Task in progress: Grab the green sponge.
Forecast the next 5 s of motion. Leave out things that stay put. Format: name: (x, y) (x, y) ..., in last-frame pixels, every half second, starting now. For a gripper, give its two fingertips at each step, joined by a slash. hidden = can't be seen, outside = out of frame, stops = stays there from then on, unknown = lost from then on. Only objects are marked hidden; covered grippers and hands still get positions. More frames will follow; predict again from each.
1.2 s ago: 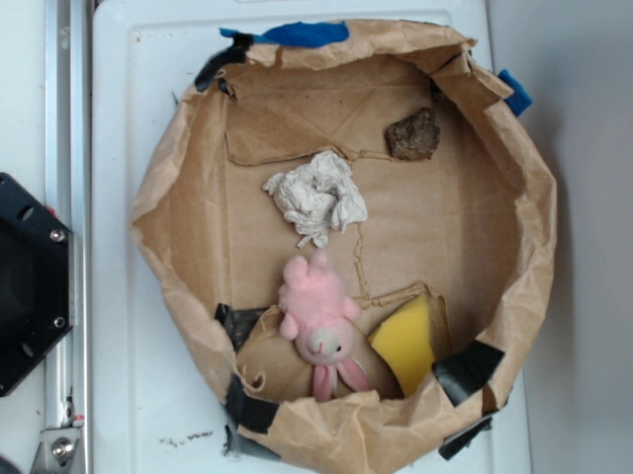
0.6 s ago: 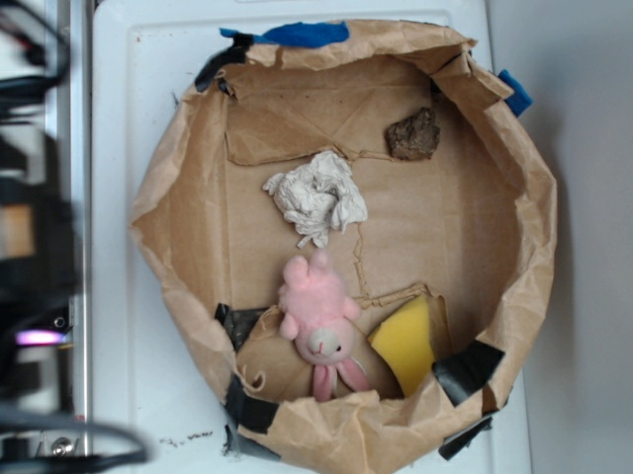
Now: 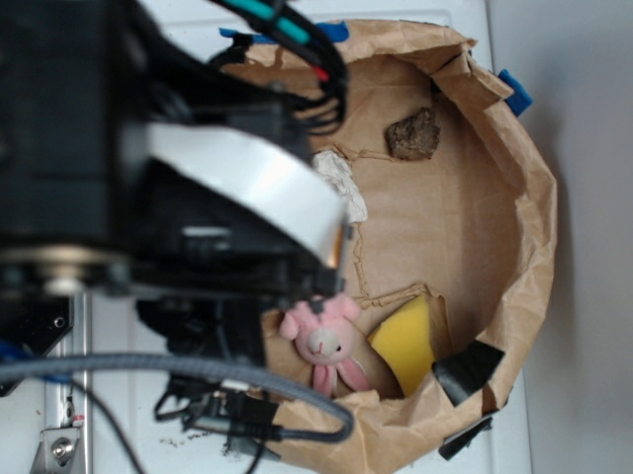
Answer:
yellow-green sponge: (407, 346) (407, 346) (407, 346) (407, 346) (407, 347) (409, 349) (412, 353) (419, 361) (419, 367) (412, 357) (398, 328)
pink plush bunny: (319, 319) (319, 319) (319, 319) (319, 319) (319, 319) (319, 320) (320, 319) (323, 313) (324, 314) (317, 305) (300, 279)
black robot gripper: (203, 227)/(282, 237) (315, 197)/(388, 209) (334, 193)/(402, 208) (352, 188)/(415, 208) (371, 233)/(431, 254) (385, 283)/(443, 305) (384, 303)/(439, 324) (395, 319)/(441, 336) (407, 328)/(436, 339) (401, 317)/(431, 327) (386, 283)/(417, 293)

